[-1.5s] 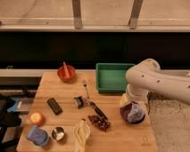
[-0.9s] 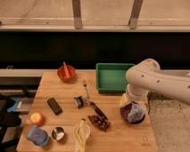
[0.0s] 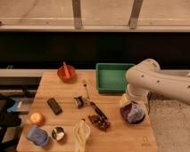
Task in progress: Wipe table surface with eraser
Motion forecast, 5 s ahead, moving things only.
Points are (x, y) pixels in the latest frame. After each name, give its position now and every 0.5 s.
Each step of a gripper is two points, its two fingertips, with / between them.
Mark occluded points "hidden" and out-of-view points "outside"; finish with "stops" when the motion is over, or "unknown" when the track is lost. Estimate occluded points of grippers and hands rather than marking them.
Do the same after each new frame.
robot's right gripper: (123, 105)/(146, 100) (123, 105)/(146, 100) (118, 104)/(139, 97) (100, 102)/(118, 90) (74, 109)/(90, 92) (67, 112)/(83, 94) (63, 111)/(78, 93) (47, 109)/(61, 91) (46, 112)/(59, 95) (46, 112)/(59, 96) (48, 117)/(61, 102)

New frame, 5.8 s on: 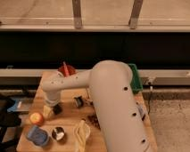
black eraser: (55, 106) (54, 106) (53, 107) (54, 110) (61, 110) (59, 107) (50, 100) (43, 102) (52, 110) (62, 103) (61, 101)
robot's right gripper: (47, 116)/(59, 101) (49, 114)/(58, 103) (53, 109)/(56, 107) (55, 108)/(56, 108) (65, 111)/(66, 110) (63, 107)/(63, 106) (54, 100)/(55, 99) (46, 101)/(47, 100) (55, 110)/(55, 109) (64, 102)/(65, 102) (63, 100)/(64, 99)

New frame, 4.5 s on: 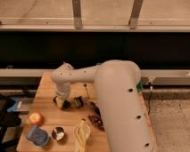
black eraser: (62, 103) (61, 101) (57, 101) (47, 102) (49, 105) (59, 107) (62, 101) (53, 93) (54, 99) (55, 105) (57, 106)
robot's right gripper: (64, 102)/(65, 102) (63, 100)/(64, 99) (61, 100)/(62, 99) (49, 103)/(50, 102) (49, 104)/(50, 103) (61, 107)/(62, 106) (65, 101)/(66, 100) (57, 94)/(57, 93) (50, 98)/(50, 97) (51, 106)/(52, 105) (62, 108)/(62, 107)

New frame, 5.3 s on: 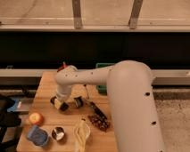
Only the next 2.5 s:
black eraser: (59, 104) (52, 99) (47, 105) (55, 110) (59, 103) (53, 101)
robot's right gripper: (62, 104)/(63, 104) (55, 97)/(56, 96) (48, 105)/(49, 104) (57, 110)/(58, 109) (63, 103)/(64, 103) (56, 98)/(57, 97)

